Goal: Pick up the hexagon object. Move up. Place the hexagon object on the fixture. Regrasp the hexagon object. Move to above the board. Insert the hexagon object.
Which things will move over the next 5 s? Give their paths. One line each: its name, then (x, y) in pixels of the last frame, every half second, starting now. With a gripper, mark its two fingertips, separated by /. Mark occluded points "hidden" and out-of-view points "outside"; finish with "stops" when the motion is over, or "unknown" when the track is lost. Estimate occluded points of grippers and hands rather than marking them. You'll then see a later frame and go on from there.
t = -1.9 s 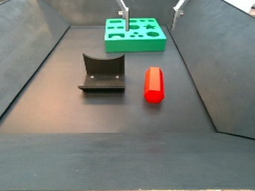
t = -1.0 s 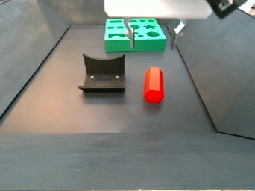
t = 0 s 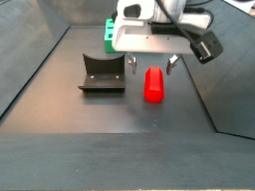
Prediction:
red hexagonal peg: (154, 85) (155, 85) (155, 85) (155, 85) (155, 83) (156, 73) (157, 59) (162, 35) (157, 27) (139, 32) (120, 38)
gripper: (136, 72)/(165, 73) (137, 80)/(164, 82) (146, 84)/(158, 85) (147, 84)/(159, 85) (146, 84)/(158, 85) (147, 73)/(160, 74) (148, 61)/(162, 62) (151, 39)/(166, 40) (147, 29)/(163, 31) (127, 36)/(143, 38) (111, 41)/(126, 42)

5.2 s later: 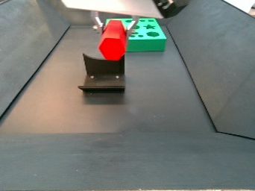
red hexagonal peg: (114, 39) (98, 20) (101, 19) (101, 25) (104, 49) (103, 66) stops
gripper: (105, 42)/(121, 44) (91, 22)/(107, 24) (94, 18)/(109, 19) (94, 18)/(110, 18) (96, 42)/(110, 42) (96, 62)/(109, 62) (96, 62)/(109, 62) (86, 53)/(115, 53) (81, 30)/(114, 31) (83, 5)/(116, 4) (83, 6)/(116, 4)

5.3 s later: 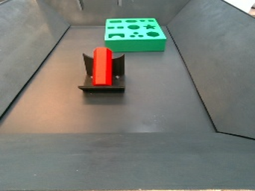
red hexagonal peg: (102, 67) (102, 67) (102, 67) (102, 67) (102, 67) (102, 67) (102, 67) (102, 67) (104, 63) (104, 47) (100, 20)
gripper: (84, 8)/(117, 4) (83, 9)/(117, 5) (84, 7)/(119, 5) (83, 5)/(119, 4) (84, 10)/(120, 7) (90, 37)/(122, 33) (91, 57)/(121, 53) (91, 65)/(119, 63) (99, 65)/(112, 63) (97, 45)/(111, 42) (92, 22)/(107, 19)

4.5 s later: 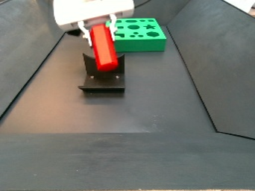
red hexagonal peg: (104, 47) (100, 20) (95, 2) hidden hidden hidden hidden hidden hidden hidden (140, 1)
gripper: (97, 45)/(111, 42) (92, 22)/(107, 19) outside outside outside outside outside outside outside outside outside

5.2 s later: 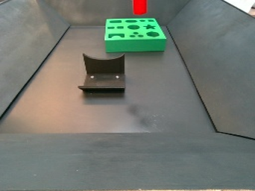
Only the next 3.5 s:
red hexagonal peg: (140, 1) (145, 3) (147, 7) (150, 13) (153, 19) (157, 22) (158, 25) (158, 28)
gripper: outside outside outside/(152, 1) (146, 8)/(156, 9) (148, 14)/(158, 15) (151, 17)/(161, 19) (153, 19)/(162, 20) (153, 23)/(163, 23)

